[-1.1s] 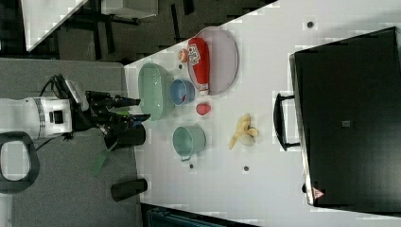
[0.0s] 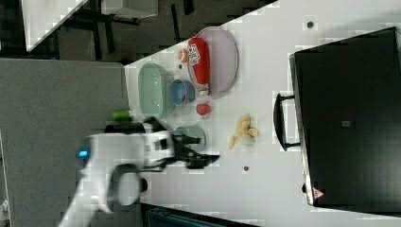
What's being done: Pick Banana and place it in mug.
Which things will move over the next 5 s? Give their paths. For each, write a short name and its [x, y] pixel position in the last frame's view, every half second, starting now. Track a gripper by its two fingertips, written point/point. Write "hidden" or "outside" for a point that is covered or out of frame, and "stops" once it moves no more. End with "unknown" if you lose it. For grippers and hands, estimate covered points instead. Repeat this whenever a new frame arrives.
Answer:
black robot gripper: [200, 140]/[219, 157] [225, 139]/[237, 148] [247, 138]/[253, 140] [242, 136]/[246, 137] [210, 134]/[215, 136] [178, 133]/[183, 135] [148, 133]/[154, 136] [149, 146]/[154, 149] [153, 155]/[158, 159] [168, 149]/[176, 155] [169, 142]/[179, 152]

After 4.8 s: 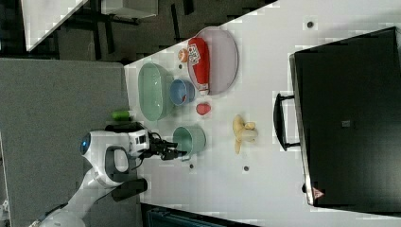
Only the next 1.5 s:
black robot gripper: [177, 145]/[187, 153] [158, 138]/[167, 152] [138, 130]/[147, 150] [121, 124]/[130, 149]

